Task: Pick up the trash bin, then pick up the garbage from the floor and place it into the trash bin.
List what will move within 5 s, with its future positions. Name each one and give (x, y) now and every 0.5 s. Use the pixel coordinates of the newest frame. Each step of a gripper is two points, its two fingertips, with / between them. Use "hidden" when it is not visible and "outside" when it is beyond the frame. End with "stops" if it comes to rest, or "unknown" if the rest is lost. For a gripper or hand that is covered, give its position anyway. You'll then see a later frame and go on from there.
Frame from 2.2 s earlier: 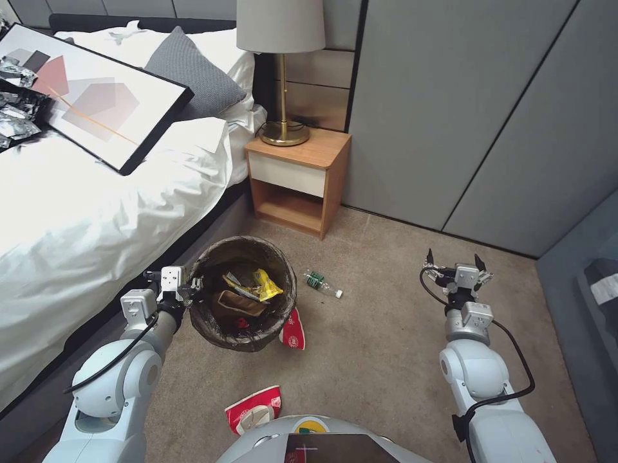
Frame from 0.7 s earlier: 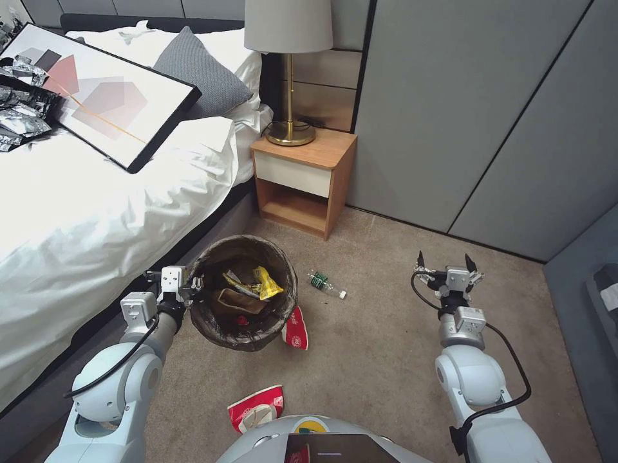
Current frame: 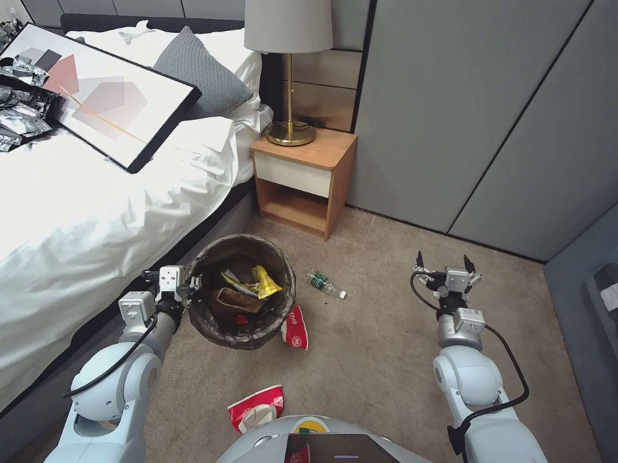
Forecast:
robot's right gripper: (467, 255)/(423, 251) (465, 256)/(421, 251) (463, 256)/(419, 252) (462, 254)/(418, 251) (461, 255)/(418, 252) (461, 255)/(418, 252) (454, 250)/(412, 249) (400, 239)/(369, 241) (379, 238)/(352, 241) (352, 245)/(327, 251) (348, 267)/(325, 277)

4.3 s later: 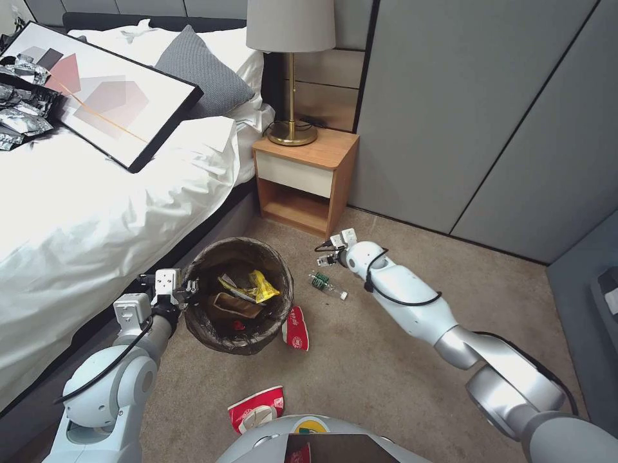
robot's right gripper: (366, 242)/(340, 247) (345, 257)/(322, 265) (349, 272)/(326, 282) (348, 271)/(326, 282) (347, 263)/(327, 278) (345, 256)/(326, 271) (343, 253)/(325, 270) (336, 256)/(318, 272) (331, 259)/(312, 273) (339, 264)/(318, 277) (335, 268)/(320, 278)

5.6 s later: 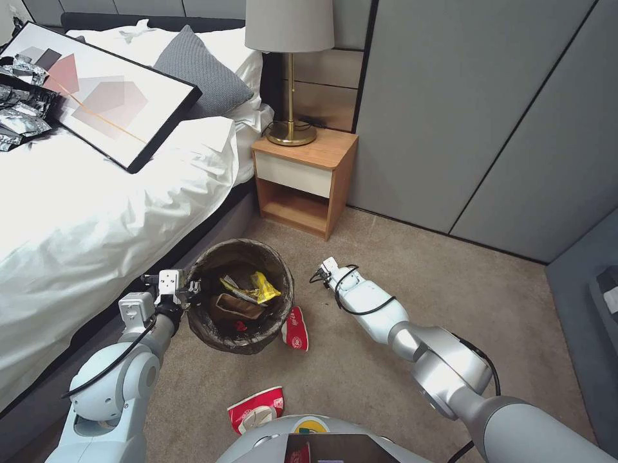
clear plastic bottle with green label: (335, 279) (330, 262) (332, 198) (283, 182) (236, 228) (238, 245) (241, 264) (246, 289) (244, 289) (247, 289) (250, 288)
robot's right gripper: (332, 273)/(327, 276) (330, 254)/(324, 256) (351, 186)/(343, 188) (307, 154)/(298, 158) (238, 237)/(230, 244) (251, 249)/(243, 255) (244, 254)/(230, 264) (257, 243)/(226, 264) (306, 183)/(271, 197) (474, 192)/(429, 190) (453, 233)/(412, 225)

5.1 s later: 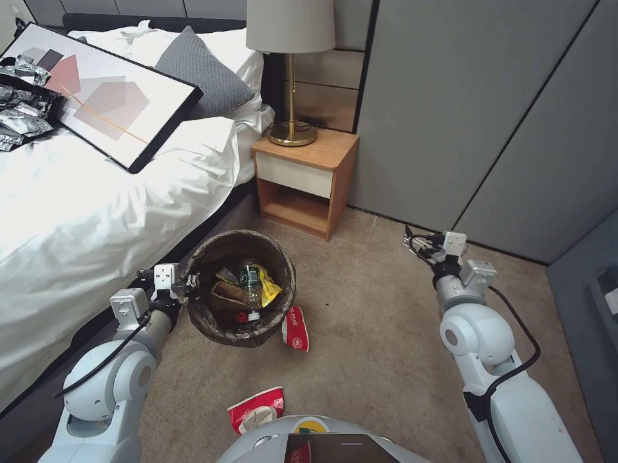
crushed red paper cup: (295, 327) (305, 328) (314, 329) (325, 330) (331, 331) (331, 332) (331, 332) (326, 331) (325, 330) (329, 330) (332, 330)
robot's right gripper: (449, 231)/(409, 224) (435, 231)/(397, 226) (433, 232)/(394, 228) (429, 234)/(391, 230) (425, 240)/(388, 237) (367, 266)/(338, 264) (351, 306)/(324, 305) (358, 320)/(330, 320) (352, 324)/(325, 325) (357, 315)/(329, 316) (342, 315)/(314, 317)

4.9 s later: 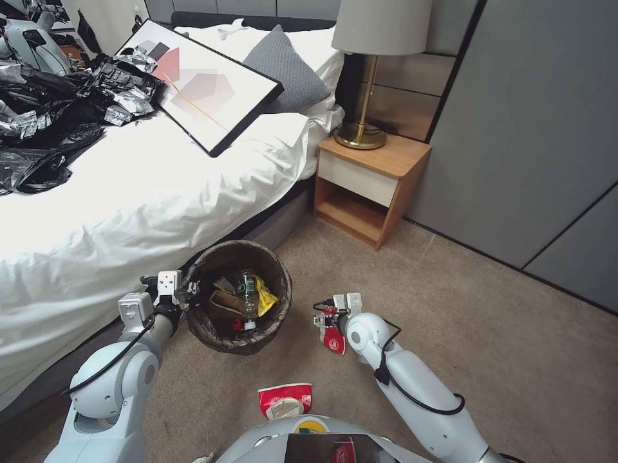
crushed red paper cup: (332, 331) (333, 330) (334, 330) (335, 330) (338, 327) (349, 295) (321, 276) (279, 263) (237, 249) (233, 284) (230, 302)
robot's right gripper: (345, 311)/(317, 313) (345, 320)/(317, 322) (344, 321)/(316, 323) (339, 321)/(320, 324) (332, 321)/(329, 322) (337, 295)/(337, 295) (341, 233)/(341, 233) (271, 219)/(271, 219) (246, 237)/(245, 237) (240, 259)/(232, 265) (250, 261)/(223, 279)

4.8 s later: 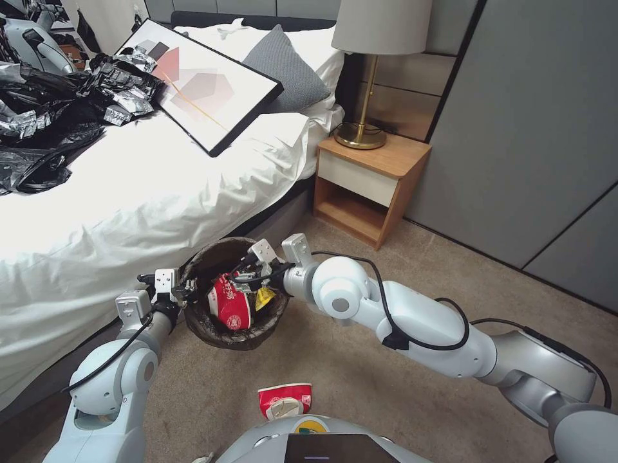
robot's right gripper: (249, 267)/(229, 282) (256, 238)/(221, 259) (368, 152)/(328, 159) (453, 225)/(408, 224) (449, 242)/(406, 237) (444, 245)/(402, 240) (441, 245)/(399, 240) (442, 245)/(401, 240) (442, 249)/(401, 244) (437, 248)/(397, 244) (437, 247)/(396, 243)

